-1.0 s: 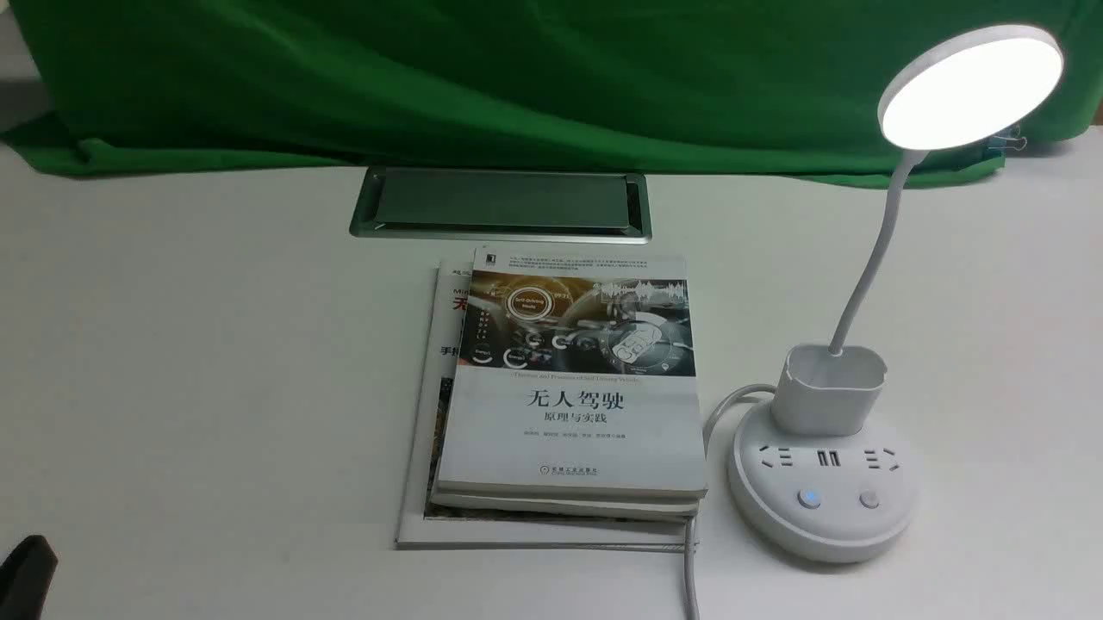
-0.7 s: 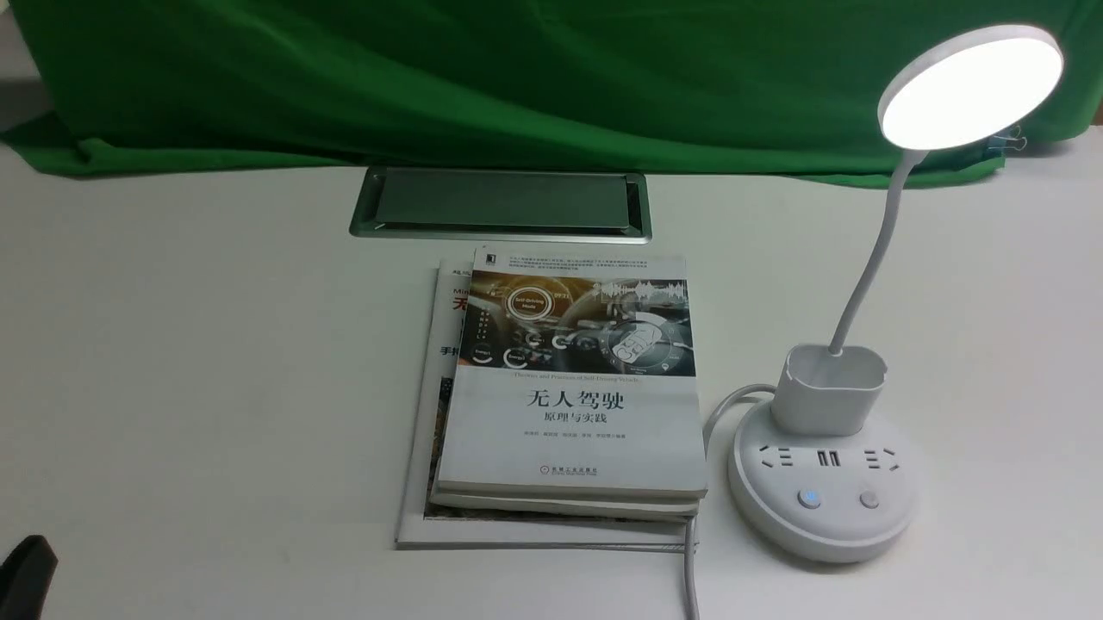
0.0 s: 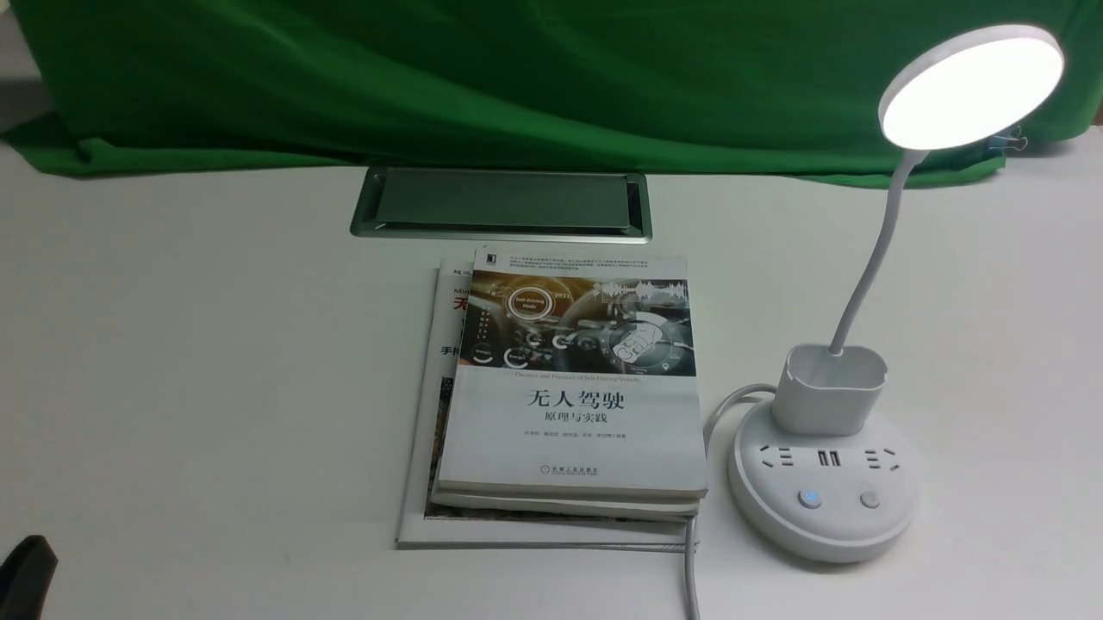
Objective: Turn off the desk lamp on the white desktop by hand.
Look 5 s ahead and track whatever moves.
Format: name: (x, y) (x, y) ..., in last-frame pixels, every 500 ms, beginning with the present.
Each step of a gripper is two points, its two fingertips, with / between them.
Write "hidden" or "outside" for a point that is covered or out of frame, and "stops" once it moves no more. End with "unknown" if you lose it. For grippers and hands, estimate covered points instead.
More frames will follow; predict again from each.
robot's right gripper: outside outside outside (935, 522)/(940, 521) (871, 476)/(875, 475) (863, 488)/(867, 487) (861, 490)/(865, 489) (902, 444)/(906, 443) (859, 496)/(863, 495) (887, 448)/(891, 448) (1012, 460)/(1017, 459)

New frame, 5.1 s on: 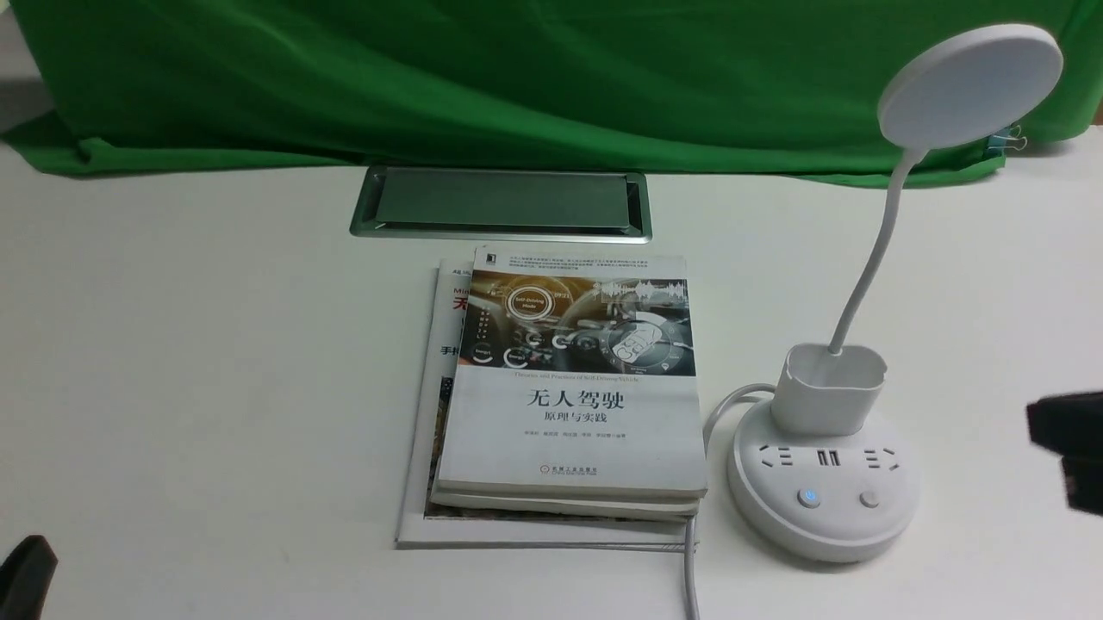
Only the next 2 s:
robot's right gripper: (1034, 426)/(1039, 425) outside outside stops

